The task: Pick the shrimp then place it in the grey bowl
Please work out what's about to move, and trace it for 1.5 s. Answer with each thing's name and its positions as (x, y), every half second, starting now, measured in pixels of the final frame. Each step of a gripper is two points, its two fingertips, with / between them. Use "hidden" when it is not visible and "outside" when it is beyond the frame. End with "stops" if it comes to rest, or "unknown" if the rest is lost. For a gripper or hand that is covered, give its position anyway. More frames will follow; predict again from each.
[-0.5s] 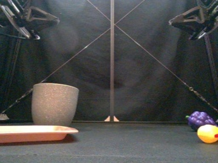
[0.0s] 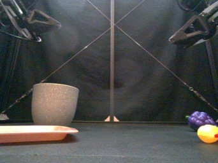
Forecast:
robot's right gripper: (174, 31)/(174, 32) (183, 24)/(169, 36) (189, 51)/(163, 68) outside/(188, 105)

